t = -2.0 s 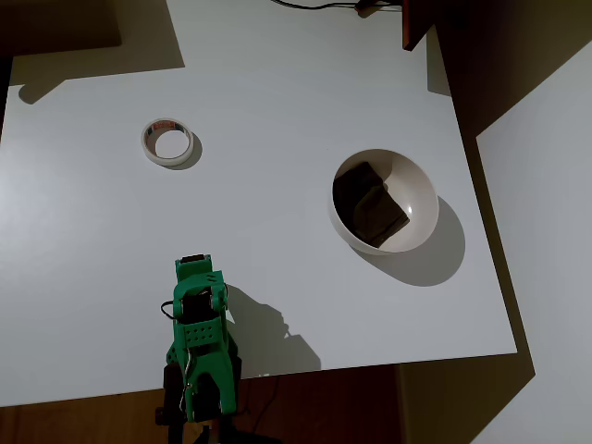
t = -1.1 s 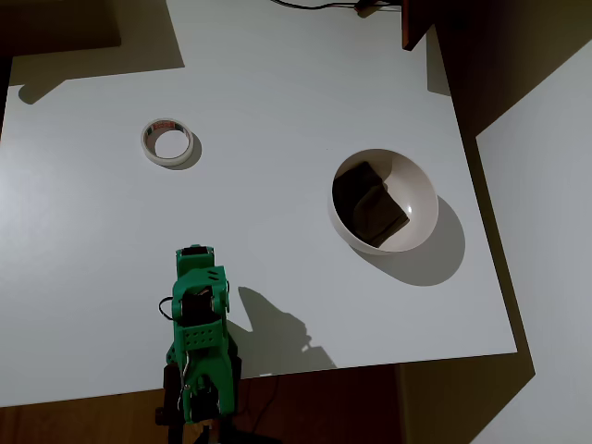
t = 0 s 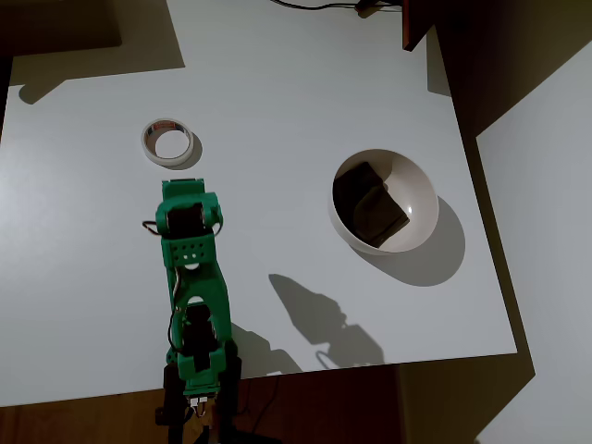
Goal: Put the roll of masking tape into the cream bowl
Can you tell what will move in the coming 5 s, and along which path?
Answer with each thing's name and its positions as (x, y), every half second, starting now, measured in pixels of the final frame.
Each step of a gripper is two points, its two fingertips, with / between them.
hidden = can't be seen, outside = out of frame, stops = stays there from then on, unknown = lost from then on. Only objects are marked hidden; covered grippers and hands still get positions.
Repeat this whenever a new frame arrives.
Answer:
roll of masking tape: (167, 142) (167, 142) (167, 142) (167, 142) (167, 142) (167, 142) (168, 146) (168, 137) (171, 108) (222, 100) (314, 128)
gripper: (188, 200)/(188, 200) (185, 169)/(185, 169) (178, 156)/(178, 155) (181, 167)/(179, 146) (180, 171)/(178, 150) (178, 175)/(176, 155) (174, 172)/(174, 168) (169, 161)/(169, 157) (164, 136)/(164, 132) (206, 127)/(207, 123) (304, 156)/(306, 152)

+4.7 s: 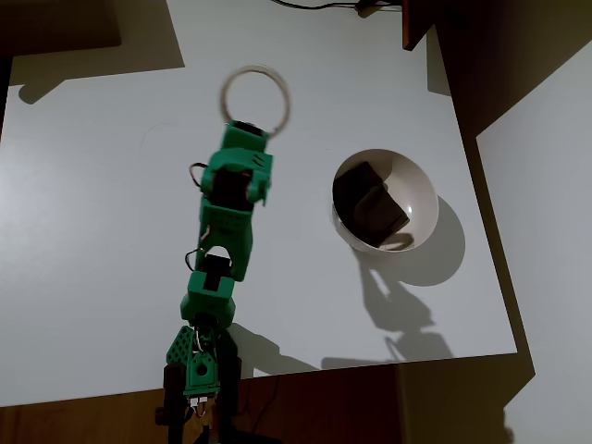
roll of masking tape: (255, 102) (353, 146) (411, 181) (408, 199) (393, 205) (381, 209) stops
gripper: (246, 133)/(248, 129) (340, 175)/(343, 172) (401, 196)/(404, 194) (390, 214)/(393, 212) (375, 213)/(382, 207) (373, 211)/(387, 200) (368, 176)/(368, 176) (285, 135)/(285, 135) (164, 144)/(164, 144) (163, 190)/(163, 190) (180, 204)/(180, 204)

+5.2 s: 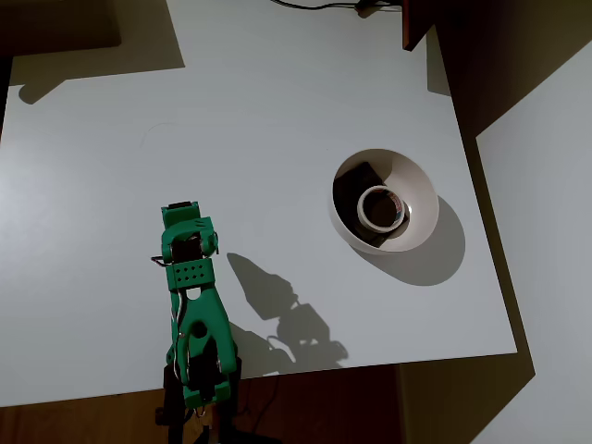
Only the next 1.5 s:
gripper: (184, 212)/(184, 212) (192, 232)/(192, 232) (196, 251)/(196, 251) (197, 266)/(197, 266)

